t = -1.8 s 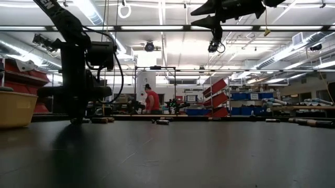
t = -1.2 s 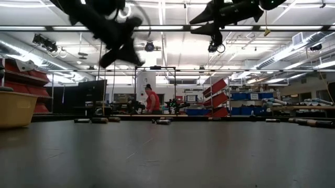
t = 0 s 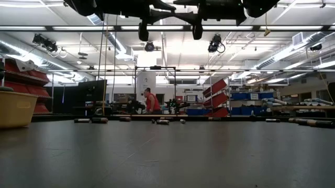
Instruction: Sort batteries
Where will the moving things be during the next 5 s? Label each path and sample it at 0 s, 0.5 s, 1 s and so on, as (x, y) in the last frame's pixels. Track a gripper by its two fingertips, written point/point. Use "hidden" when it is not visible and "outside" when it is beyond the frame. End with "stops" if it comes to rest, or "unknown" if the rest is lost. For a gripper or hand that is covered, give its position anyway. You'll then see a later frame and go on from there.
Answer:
black cylindrical battery: (174, 11) (175, 12) (177, 14) (177, 15) (175, 21) (213, 33) (248, 29) (251, 7) hidden hidden hidden
black and copper battery: (125, 119) (130, 119) (134, 119) (137, 119) stops
robot's left gripper: (175, 13)/(175, 10) (175, 14)/(176, 11) (179, 17)/(179, 13) (178, 19)/(179, 14) (177, 22)/(179, 14) (170, 52)/(174, 44) (162, 63)/(166, 57) (178, 29)/(180, 19) (183, 2)/outside outside outside
robot's right gripper: (174, 2)/(173, 12) (172, 4)/(171, 14) (166, 7)/(165, 15) (165, 10)/(165, 12) (168, 16)/(168, 18) (193, 29)/(193, 31) (262, 11)/(260, 14) outside outside outside outside

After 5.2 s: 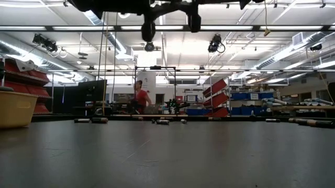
black cylindrical battery: (177, 3) (109, 25) (41, 47) (1, 82) hidden hidden hidden hidden hidden hidden hidden
robot's left gripper: (181, 7)/(181, 2) (126, 33)/(126, 28) (41, 53)/(40, 49) outside outside outside (90, 69)/(94, 61) (142, 87)/(148, 80) (161, 76)/(167, 71) (165, 73)/(170, 68) (166, 72)/(170, 66)
robot's right gripper: outside/(163, 2) (192, 8)/(195, 20) (188, 24)/(192, 34) (183, 21)/(186, 30) (183, 21)/(186, 31) (183, 21)/(187, 31) (183, 21)/(186, 31) (200, 46)/(202, 53) (200, 73)/(203, 77) (235, 94)/(240, 96) (264, 108)/(269, 108)

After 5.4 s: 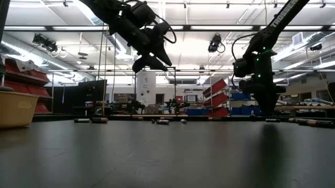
robot's left gripper: (167, 71)/(171, 65) (167, 70)/(171, 65) (183, 72)/(186, 66) (185, 66)/(188, 59) (179, 72)/(181, 65) (180, 71)/(182, 64) (180, 70)/(183, 64) (181, 70)/(183, 63) (188, 63)/(190, 56) (168, 79)/(169, 73) (160, 110)/(159, 109)
robot's right gripper: (265, 114)/(270, 114) (259, 102)/(263, 102) (255, 92)/(260, 93) (260, 100)/(262, 99) (269, 110)/(269, 109) (265, 113)/(264, 111) (266, 114)/(266, 112) (268, 108)/(269, 107) (272, 104)/(276, 103) (254, 98)/(257, 99) (222, 68)/(225, 72)

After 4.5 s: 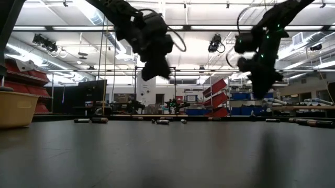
black and copper battery: (163, 122) (163, 122) (163, 122) (168, 113) (175, 98) (200, 31) (208, 7) (210, 4) (209, 5) (213, 10) (267, 7)
robot's left gripper: (168, 79)/(169, 73) (160, 110)/(159, 109) (164, 118)/(161, 118) (161, 126)/(160, 126) (176, 97)/(176, 97) (205, 27)/(206, 26) (210, 5)/(210, 3) (212, 3)/(212, 2) (213, 5)/(213, 4) (212, 11)/(214, 2) (206, 20)/(207, 9)
robot's right gripper: (254, 98)/(257, 99) (222, 68)/(225, 72) (222, 59)/(225, 64) (223, 57)/(226, 63) (220, 49)/(223, 55) (215, 15)/(216, 23) (208, 16)/(210, 23) (202, 8)/(203, 16) (202, 11)/(202, 12) (206, 12)/(206, 13) (273, 5)/(273, 7)

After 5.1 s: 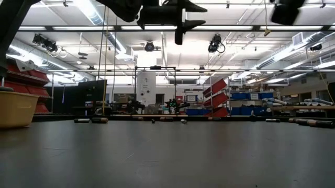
robot's left gripper: (206, 21)/(207, 10) (200, 23)/(203, 14) (196, 10)/(198, 0) (197, 9)/outside (197, 9)/outside (197, 8)/outside (198, 4)/outside (200, 14)/(203, 3) (198, 24)/(202, 15) (198, 19)/(202, 10) (198, 21)/(202, 12)
robot's right gripper: (293, 2)/(292, 4) outside outside outside outside outside (324, 73)/(332, 78) (284, 82)/(291, 87) (251, 80)/(256, 84) (239, 81)/(243, 83) (250, 99)/(251, 99)

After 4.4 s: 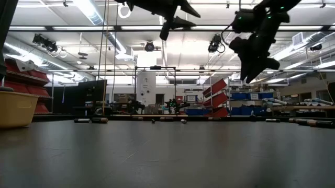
robot's left gripper: (196, 25)/(200, 16) (198, 20)/(202, 11) (199, 19)/(202, 10) (199, 20)/(202, 12) (196, 28)/(199, 19) (193, 32)/(197, 25) (193, 32)/(197, 24) (193, 32)/(197, 24) (193, 32)/(197, 23) (189, 39)/(193, 31) (166, 88)/(173, 84)
robot's right gripper: (241, 80)/(246, 82) (244, 94)/(245, 95) (264, 106)/(266, 106) (272, 105)/(273, 104) (237, 93)/(242, 93) (249, 95)/(255, 97) (228, 80)/(234, 83) (225, 87)/(230, 91) (243, 98)/(248, 100) (247, 98)/(253, 100) (219, 79)/(224, 83)

